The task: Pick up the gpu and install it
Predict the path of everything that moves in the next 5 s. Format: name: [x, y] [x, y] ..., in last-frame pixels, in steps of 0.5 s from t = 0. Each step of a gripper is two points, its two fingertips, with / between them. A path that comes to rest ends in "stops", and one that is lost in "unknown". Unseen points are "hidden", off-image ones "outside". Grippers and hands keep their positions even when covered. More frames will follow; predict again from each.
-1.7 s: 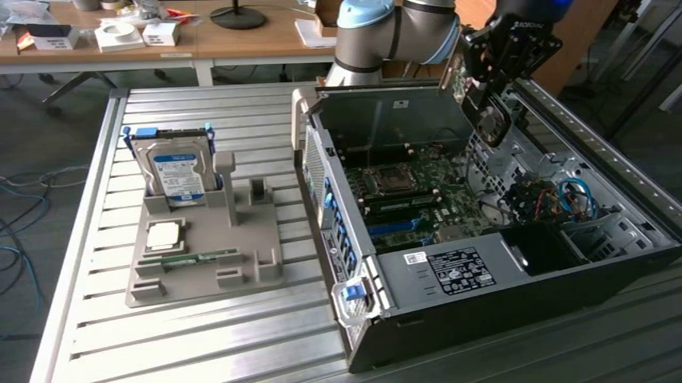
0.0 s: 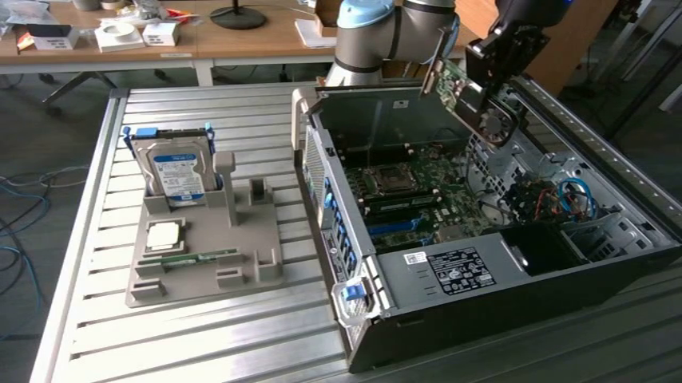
green graphics card with black fan: [474, 102] [472, 103] [470, 103] [469, 104] [467, 105] [465, 106] [464, 107] [462, 109] [461, 110] stops
gripper: [485, 99]/[476, 102] [483, 100]/[476, 103] [482, 100]/[476, 104] [481, 100]/[476, 105] [480, 101]/[475, 106] [479, 102]/[475, 107] [477, 103]/[475, 109] [476, 104]/[475, 110] [475, 106]/[474, 112] stops

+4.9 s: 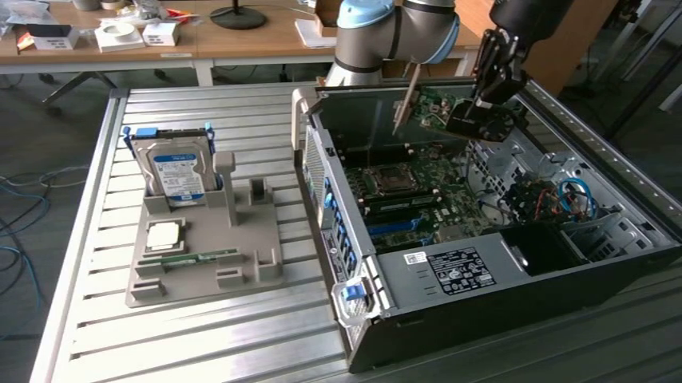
green graphics card with black fan: [458, 113] [457, 114] [456, 115] [456, 117] [456, 117] [455, 119] [455, 120] [455, 121] [455, 123] [453, 125] [450, 126]

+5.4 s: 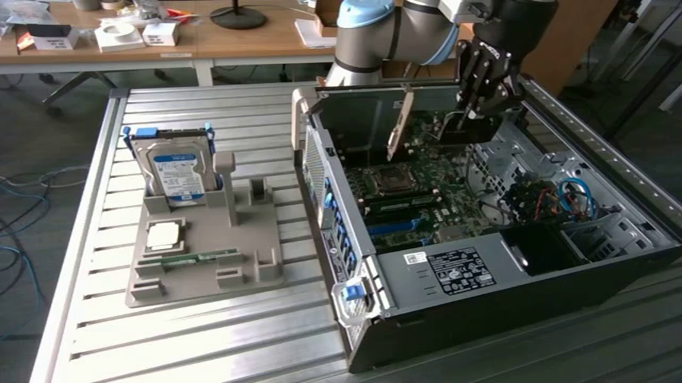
green graphics card with black fan: [447, 128] [446, 129] [445, 131] [444, 132] [443, 134] [441, 135] [439, 136] [437, 137] [436, 139] stops
gripper: [460, 118]/[465, 126] [460, 118]/[465, 126] [458, 122]/[463, 130] [456, 126]/[461, 133] [456, 126]/[461, 134] [456, 126]/[461, 134] [455, 126]/[460, 134] [451, 127]/[456, 135] [449, 131]/[454, 138] stops

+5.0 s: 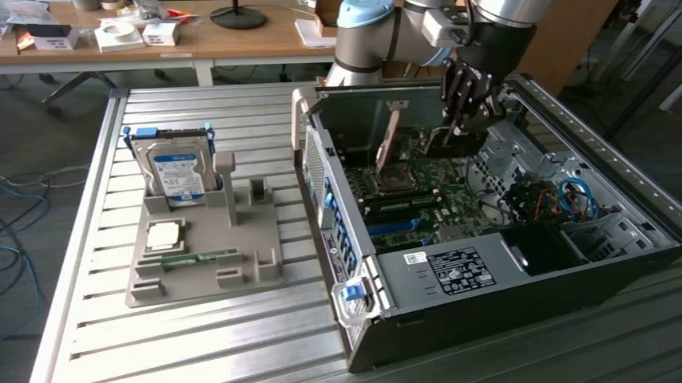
green graphics card with black fan: [433, 143] [433, 145] [433, 147] [434, 150] [435, 152] [435, 153] [435, 155] [434, 156] [432, 158] stops
gripper: [447, 133]/[451, 141] [446, 134]/[450, 142] [446, 137]/[450, 144] [447, 140]/[452, 148] [448, 142]/[453, 150] [448, 143]/[453, 150] [447, 145]/[452, 153] [447, 146]/[452, 153] stops

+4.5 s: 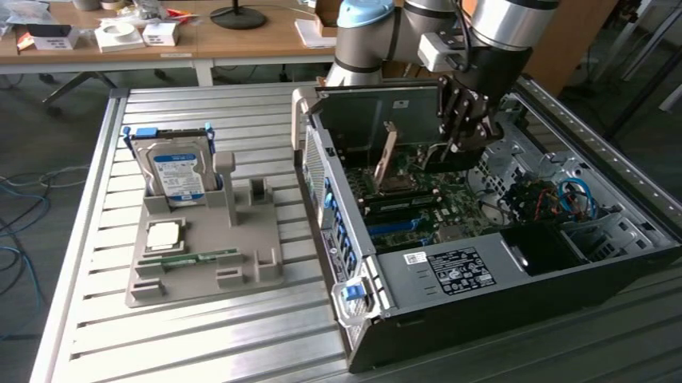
green graphics card with black fan: [430, 160] [430, 162] [430, 164] [430, 166] [430, 169] [428, 170] [426, 172] [424, 173] [425, 176] [424, 179] [423, 182]
gripper: [444, 149]/[449, 157] [443, 150]/[448, 157] [443, 152]/[447, 160] [442, 156]/[446, 164] [443, 158]/[448, 166] [444, 161]/[449, 169] [443, 161]/[447, 169] [439, 162]/[443, 171] [440, 166]/[445, 174] stops

